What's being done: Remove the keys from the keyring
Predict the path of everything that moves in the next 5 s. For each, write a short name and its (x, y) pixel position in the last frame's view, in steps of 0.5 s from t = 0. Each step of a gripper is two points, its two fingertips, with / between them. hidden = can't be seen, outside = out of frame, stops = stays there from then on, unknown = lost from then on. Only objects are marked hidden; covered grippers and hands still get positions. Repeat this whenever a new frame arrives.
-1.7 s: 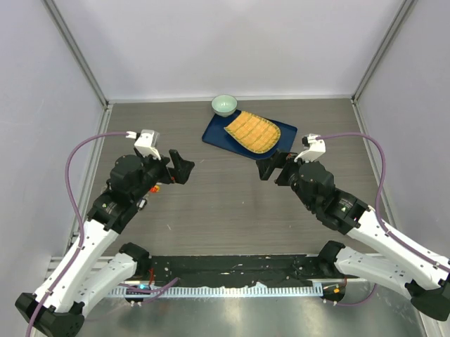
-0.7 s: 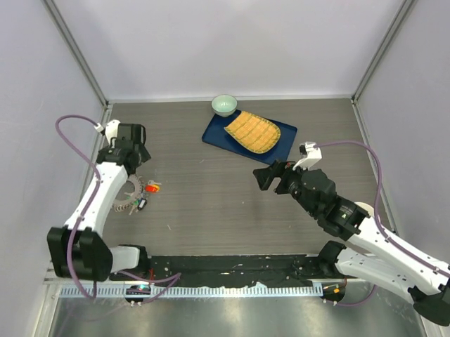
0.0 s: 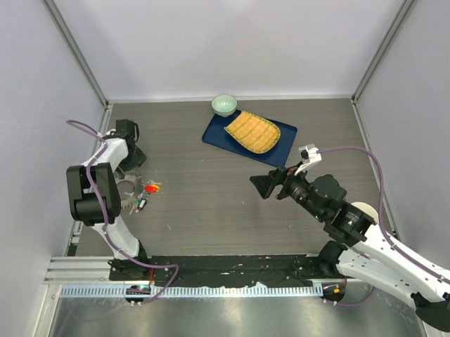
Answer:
large metal keyring with colorful tagged keys: (131, 192) (131, 192) (131, 192) (131, 191) (136, 187) (140, 181) (140, 181) (140, 181) (140, 181) (139, 180) (139, 176)
robot's left gripper: (123, 177)/(137, 165) (128, 181)/(142, 170) (131, 180)/(137, 174) (133, 179)/(137, 175) (139, 172)/(143, 167) (145, 159)/(145, 159) (135, 179)/(149, 168) (137, 166)/(152, 158) (146, 167)/(155, 162) (150, 165)/(150, 165) (151, 160)/(151, 160)
robot's right gripper: (251, 177)/(269, 172) (251, 179)/(268, 173) (253, 180)/(269, 175) (254, 180)/(270, 176) (245, 184)/(261, 179) (236, 183)/(251, 178) (228, 186)/(242, 181) stops

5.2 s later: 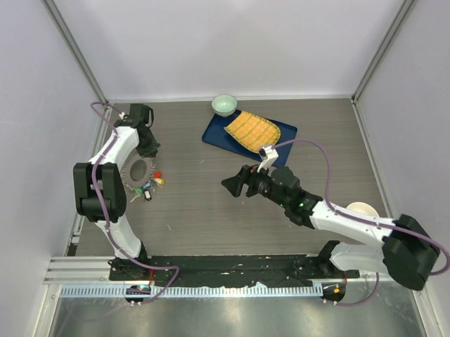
large metal keyring with colorful tagged keys: (140, 173) (165, 164) (188, 167) (195, 167) (193, 173) (189, 177) (188, 179) (188, 181) (188, 182) stops
robot's left gripper: (153, 155)/(153, 155) (164, 148)/(164, 148) (181, 151)/(181, 151) (187, 155)/(187, 155) (191, 158)/(191, 158) (183, 159)/(189, 157) (169, 171)/(187, 175) (199, 174)/(208, 188) (199, 176)/(208, 190) (195, 179)/(205, 190) (195, 182)/(204, 191)
robot's right gripper: (223, 182)/(238, 177) (205, 173)/(218, 168) (191, 172)/(202, 166) (195, 170)/(210, 162) (201, 172)/(217, 156) (198, 174)/(212, 158) (219, 185)/(233, 177) (254, 170)/(269, 169) (269, 174)/(285, 174) (272, 174)/(289, 175) (286, 169)/(303, 170)

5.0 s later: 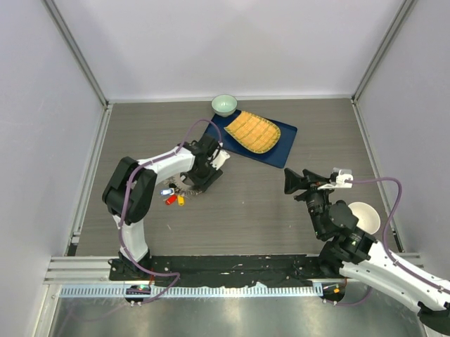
large metal keyring with colorful tagged keys: (185, 182) (180, 185) (193, 183) (211, 173) (220, 171) (219, 167) (224, 170) (229, 166) (233, 160) (235, 163) (237, 167)
robot's left gripper: (195, 183)/(203, 191) (193, 190)/(197, 193) (206, 181)/(211, 182) (222, 165)/(226, 165) (227, 163)/(230, 161) (225, 158)/(228, 156) (223, 154)/(230, 151) (209, 147)/(220, 151) (207, 178)/(217, 192) (206, 172)/(214, 191) (217, 173)/(225, 196)
robot's right gripper: (286, 169)/(303, 170) (268, 179)/(283, 179) (238, 187)/(251, 182) (224, 189)/(235, 181) (216, 185)/(228, 177) (219, 170)/(223, 168) (221, 169)/(225, 167) (227, 171)/(231, 169) (232, 156)/(236, 156) (233, 160)/(237, 161) (239, 158)/(242, 159)

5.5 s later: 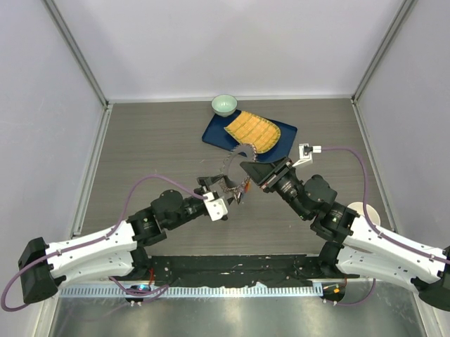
large metal keyring with colorful tagged keys: (238, 171) (241, 173) (243, 176) (236, 173) (239, 178) (243, 179) (246, 180) (247, 181) (245, 181) (244, 184) (247, 186)
robot's left gripper: (224, 175)/(233, 196) (225, 183)/(225, 183) (225, 186)/(225, 186) (224, 189)/(224, 189) (231, 194)/(231, 194) (236, 194)/(237, 195) (239, 197)/(239, 198) (241, 196)/(241, 196) (239, 196)/(239, 196) (235, 197)/(236, 197) (229, 196)/(236, 202)
robot's right gripper: (242, 164)/(245, 165) (243, 165)/(245, 166) (243, 162)/(252, 163) (252, 178)/(263, 174) (236, 189)/(242, 183) (245, 186)/(252, 181) (245, 185)/(253, 182) (246, 184)/(247, 184) (249, 182)/(249, 182) (249, 178)/(249, 178) (245, 178)/(245, 178)

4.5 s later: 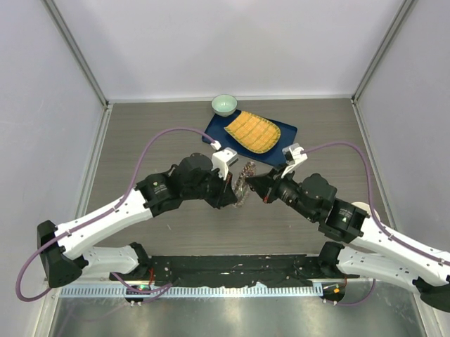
large metal keyring with colorful tagged keys: (244, 184) (247, 186) (234, 197) (230, 209) (228, 215) stops
robot's left gripper: (235, 197)/(236, 197) (229, 196)/(236, 202) (195, 177)/(214, 191) (202, 186)/(213, 205) (219, 195)/(223, 210) (222, 196)/(224, 206) (223, 201)/(224, 203) (223, 204)/(223, 204) (221, 202)/(221, 202) (222, 204)/(222, 204) (224, 205)/(224, 205)
robot's right gripper: (248, 178)/(248, 178) (245, 178)/(245, 178) (239, 181)/(239, 181) (231, 197)/(231, 197) (227, 199)/(227, 199) (225, 199)/(225, 199) (225, 200)/(225, 200) (225, 202)/(225, 202) (229, 204)/(230, 199) (230, 208)/(235, 195) (233, 210)/(235, 200)

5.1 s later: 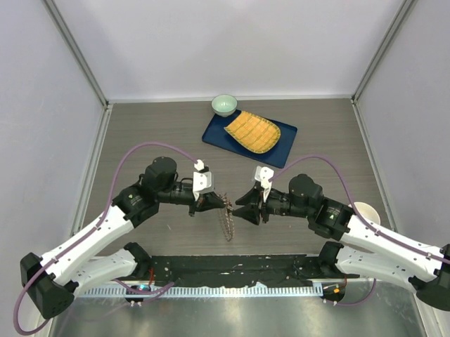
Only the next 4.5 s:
large metal keyring with colorful tagged keys: (226, 216) (225, 216) (231, 214) (229, 212) (230, 212) (230, 210) (228, 207) (227, 204) (226, 202) (225, 200)
robot's left gripper: (225, 205)/(225, 205) (225, 203)/(225, 203) (226, 198)/(226, 198) (227, 197)/(227, 197) (226, 197)/(226, 197) (229, 200)/(229, 200) (231, 199)/(231, 199) (232, 195)/(232, 195) (230, 187)/(230, 187) (229, 187)/(229, 187)
robot's right gripper: (233, 212)/(235, 203) (228, 204)/(228, 204) (234, 197)/(234, 197) (237, 196)/(237, 196) (236, 195)/(236, 195) (236, 197)/(236, 197) (236, 197)/(236, 197) (237, 193)/(237, 193) (235, 188)/(235, 188) (233, 189)/(233, 189)

